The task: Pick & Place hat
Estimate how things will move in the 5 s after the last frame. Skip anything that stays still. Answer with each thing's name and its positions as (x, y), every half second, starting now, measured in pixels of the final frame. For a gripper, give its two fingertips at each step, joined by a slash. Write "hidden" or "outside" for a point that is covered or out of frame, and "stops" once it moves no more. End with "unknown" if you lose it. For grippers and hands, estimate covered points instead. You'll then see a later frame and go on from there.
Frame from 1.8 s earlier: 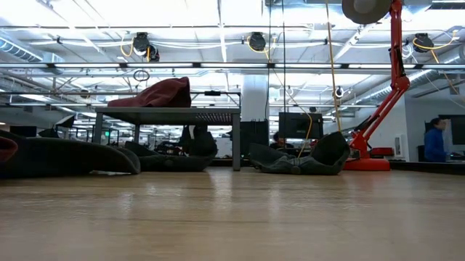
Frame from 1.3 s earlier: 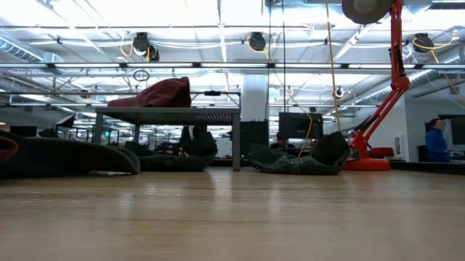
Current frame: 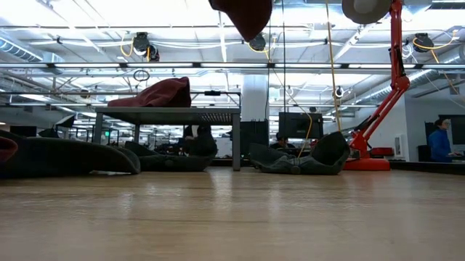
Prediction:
maroon baseball cap: (240, 0) (244, 0) (247, 0) (248, 0) (248, 1) (248, 1) (247, 1) (247, 1) (210, 14) (174, 27) (157, 37)
robot's right gripper: outside outside outside outside outside outside outside outside outside (271, 2)/(271, 1) (280, 4)/(279, 3)

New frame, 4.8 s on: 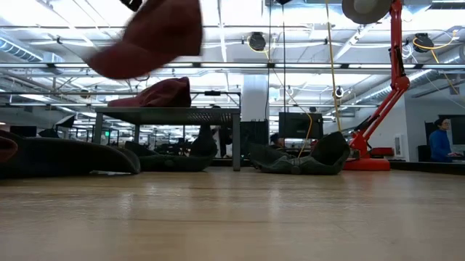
maroon baseball cap: (152, 36) (249, 116) (270, 155) (270, 155) (270, 155) (270, 154) (259, 75) (262, 9) hidden hidden hidden
robot's right gripper: (280, 3)/(278, 2) (280, 5)/(277, 2) (287, 6)/(284, 10) (365, 62)/(334, 71) (364, 119)/(333, 113) (335, 167)/(316, 153) (303, 76)/(303, 76) outside outside outside outside

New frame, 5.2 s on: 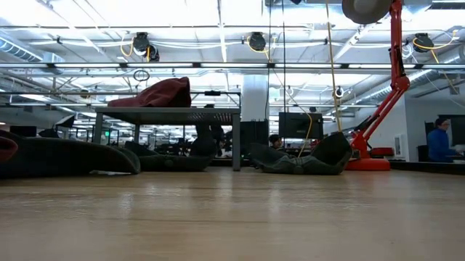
maroon baseball cap: hidden hidden (254, 0) (175, 20) (176, 13) (157, 12) (148, 23) (152, 32) (153, 39) (154, 49) (161, 62)
robot's left gripper: outside outside outside outside outside outside outside (162, 0)/(165, 2) (158, 4)/(161, 6) (158, 13)/(160, 16) (171, 35)/(172, 38)

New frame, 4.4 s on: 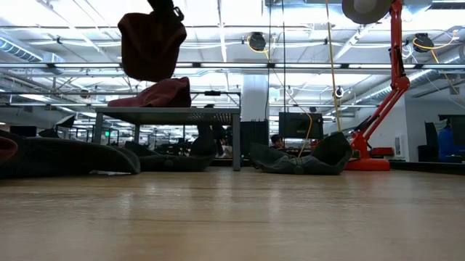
maroon baseball cap: (151, 46) (166, 64) (138, 57) (131, 60) (132, 68) (138, 71) (145, 79) (152, 86) (156, 91) stops
maroon baseball cap: (155, 94) (155, 94) (155, 94) (155, 94) (155, 94) (156, 94) (160, 95) (163, 95) stops
robot's left gripper: (158, 11)/(160, 14) (172, 31)/(173, 33) (146, 27)/(148, 29) (127, 28)/(129, 29) (126, 36)/(129, 36) (138, 39)/(142, 39) (162, 63)/(166, 62) (172, 65)/(176, 64) (183, 87)/(189, 86) (175, 79)/(199, 75) (179, 60)/(202, 49)
robot's right gripper: outside outside outside outside outside outside outside (287, 21)/(285, 12) (286, 21)/(285, 13) (287, 21)/(285, 13) (279, 28)/(280, 25)

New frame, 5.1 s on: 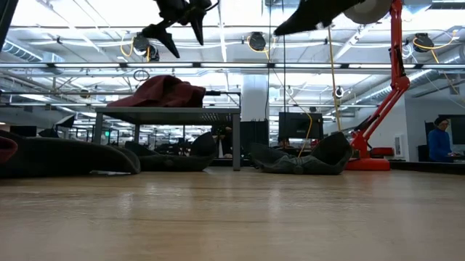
maroon baseball cap: (157, 92) (157, 92) (157, 92) (157, 92) (157, 91) (157, 91) (156, 91) (155, 91) (163, 92) (176, 89) (175, 88)
maroon baseball cap: (166, 96) (166, 96) (166, 96) (166, 96) (164, 95) (163, 94) (162, 94) (161, 94) (169, 94) (181, 93) (180, 93)
robot's left gripper: (180, 59)/(202, 46) (159, 58)/(177, 54) (152, 53)/(166, 48) (135, 79)/(151, 74) (135, 91)/(150, 86) (144, 89)/(158, 82) (163, 82)/(176, 72) (139, 87)/(156, 84) (134, 103)/(152, 100) (150, 101)/(167, 94) (150, 89)/(167, 81)
robot's right gripper: (273, 36)/(275, 34) (226, 58)/(231, 59) (219, 74)/(226, 76) (218, 83)/(225, 86) (212, 95)/(218, 97) (194, 88)/(201, 90) (192, 88)/(199, 91) (193, 93)/(200, 95) (193, 93)/(200, 95) (192, 94)/(199, 96) (189, 93)/(195, 95)

